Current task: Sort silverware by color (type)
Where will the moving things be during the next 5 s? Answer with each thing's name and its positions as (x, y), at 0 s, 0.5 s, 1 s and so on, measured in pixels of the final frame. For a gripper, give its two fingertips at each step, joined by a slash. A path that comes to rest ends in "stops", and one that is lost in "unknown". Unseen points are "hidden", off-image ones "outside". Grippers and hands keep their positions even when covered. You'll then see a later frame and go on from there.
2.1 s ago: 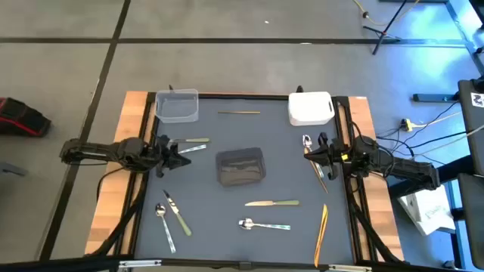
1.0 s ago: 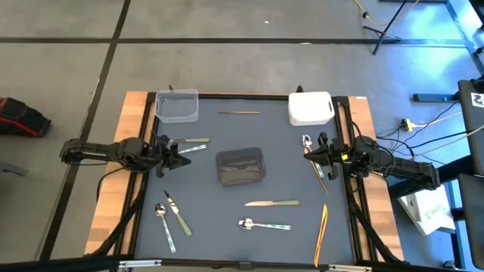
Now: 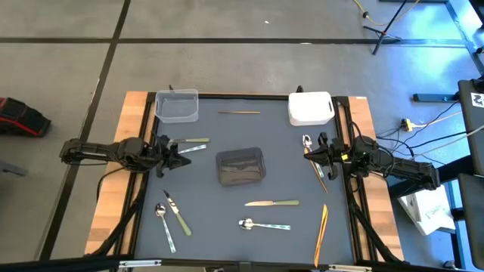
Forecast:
robot's left gripper: (190, 163)/(190, 163) (191, 158)/(191, 158) (186, 132)/(186, 133) (184, 145)/(184, 145) stops
robot's right gripper: (305, 157)/(305, 156) (305, 152)/(305, 152) (306, 139)/(306, 139) (308, 131)/(308, 131) (312, 139)/(312, 139) (313, 148)/(316, 146) (311, 153)/(317, 149) (309, 153)/(313, 150) (311, 146)/(311, 145) (301, 118)/(301, 117) (303, 99)/(304, 98)

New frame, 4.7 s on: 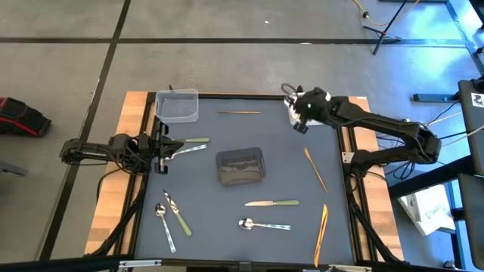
silver spoon with patterned handle: (262, 225) (262, 225) (262, 225) (262, 225) (262, 225) (262, 225) (262, 225) (262, 225) (262, 225) (263, 223) (270, 217)
robot's left gripper: (182, 144)/(182, 144) (182, 143)/(182, 143) (181, 142)/(181, 142) (181, 140)/(181, 141) (181, 140)/(181, 141) (184, 148)/(184, 148) (191, 159)/(191, 159) (195, 174)/(195, 174) (194, 179)/(194, 179) stops
robot's right gripper: (298, 107)/(299, 106) (307, 99)/(308, 99) (311, 104)/(311, 103) (310, 106)/(311, 105) (304, 106)/(309, 100) (283, 158)/(283, 151) (274, 205)/(272, 197) (262, 227)/(261, 218) (261, 227)/(262, 220) (262, 223)/(262, 222) (268, 219)/(268, 219)

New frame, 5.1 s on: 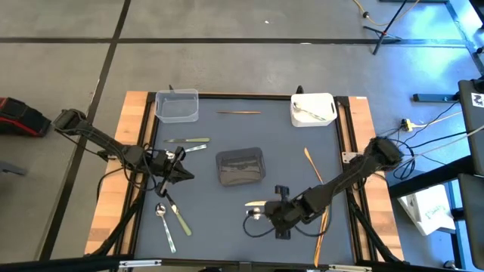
silver spoon with patterned handle: (271, 215) (286, 168) (304, 134) hidden hidden (309, 107) (309, 111) stops
robot's left gripper: (193, 177)/(193, 177) (195, 173)/(195, 173) (196, 170)/(196, 170) (198, 167)/(198, 167) (200, 168)/(200, 168) (202, 170)/(202, 170) (202, 170)/(202, 170) (203, 167)/(203, 167) (205, 148)/(207, 155) (187, 143)/(190, 150) (186, 145)/(189, 151)
robot's right gripper: (270, 213)/(270, 212) (283, 167)/(283, 167) (300, 133)/(300, 132) (307, 108)/(308, 108) (308, 99)/(309, 99) (307, 101)/(307, 101) (309, 105)/(312, 102) (282, 114)/(286, 108) (262, 164)/(262, 156) (258, 177)/(259, 169) (258, 176)/(259, 168)

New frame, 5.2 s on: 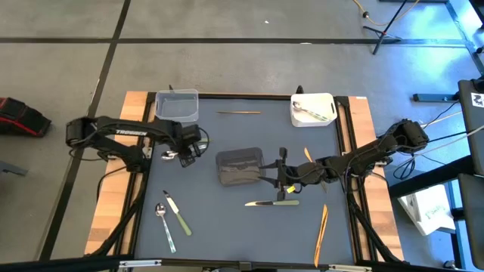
silver spoon with patterned handle: (184, 152) (184, 152) (184, 152) (192, 152) (203, 165) (209, 177) (212, 181) (226, 170) (255, 136) hidden (310, 110)
robot's left gripper: (186, 147)/(188, 153) (187, 149)/(189, 155) (189, 152)/(189, 153) (195, 149)/(196, 150) (213, 166)/(214, 168) (219, 180)/(219, 182) (221, 180)/(221, 182) (222, 167)/(223, 174) (220, 157)/(222, 165) (221, 146)/(224, 154) (221, 146)/(223, 154)
robot's right gripper: (258, 176)/(259, 168) (258, 176)/(259, 168) (257, 177)/(258, 169) (256, 180)/(257, 172) (248, 180)/(249, 167) (223, 187)/(223, 175) (217, 182)/(217, 180) (223, 168)/(223, 168) (264, 121)/(264, 120) (299, 92)/(300, 92) (308, 100)/(308, 99)

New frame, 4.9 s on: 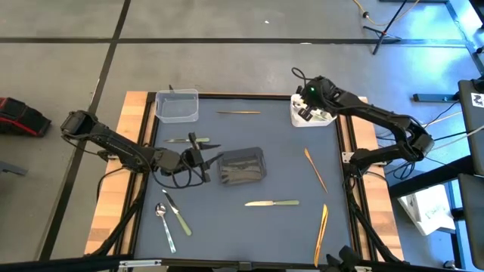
robot's left gripper: (221, 146)/(223, 154) (221, 146)/(223, 154) (222, 148)/(224, 156) (218, 169)/(218, 177) (201, 208)/(203, 214) (167, 222)/(171, 225) (161, 220)/(166, 222) (162, 216)/(166, 218) (164, 213)/(165, 214) (167, 210)/(168, 211) (162, 213)/(164, 215)
robot's right gripper: (308, 99)/(309, 98) (305, 105)/(306, 104) (295, 101)/(299, 96) (262, 144)/(262, 136) (267, 190)/(264, 182) (273, 213)/(271, 205) (276, 216)/(275, 208) (274, 211)/(274, 202) (271, 201)/(271, 193) stops

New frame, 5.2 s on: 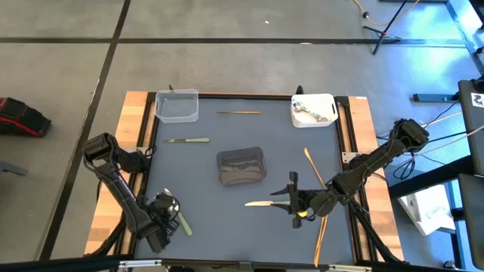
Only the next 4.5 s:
silver spoon with patterned handle: (161, 221) (158, 222) hidden (201, 209) (215, 192) (231, 172) (232, 176) (233, 180) (246, 166) hidden
robot's left gripper: (159, 210)/(163, 214) (160, 212)/(164, 215) (161, 214)/(161, 215) (199, 210)/(200, 211) (225, 188)/(226, 189) (232, 171)/(233, 172) (236, 175)/(236, 176) (236, 178)/(236, 179) (227, 184)/(229, 190) (215, 179)/(217, 185)
robot's right gripper: (271, 204)/(270, 195) (271, 203)/(270, 195) (271, 203)/(270, 195) (271, 208)/(271, 200) (260, 194)/(260, 184) (244, 184)/(247, 170) (234, 180)/(237, 168) (235, 174)/(235, 173) (241, 165)/(241, 165) (279, 108)/(279, 108)

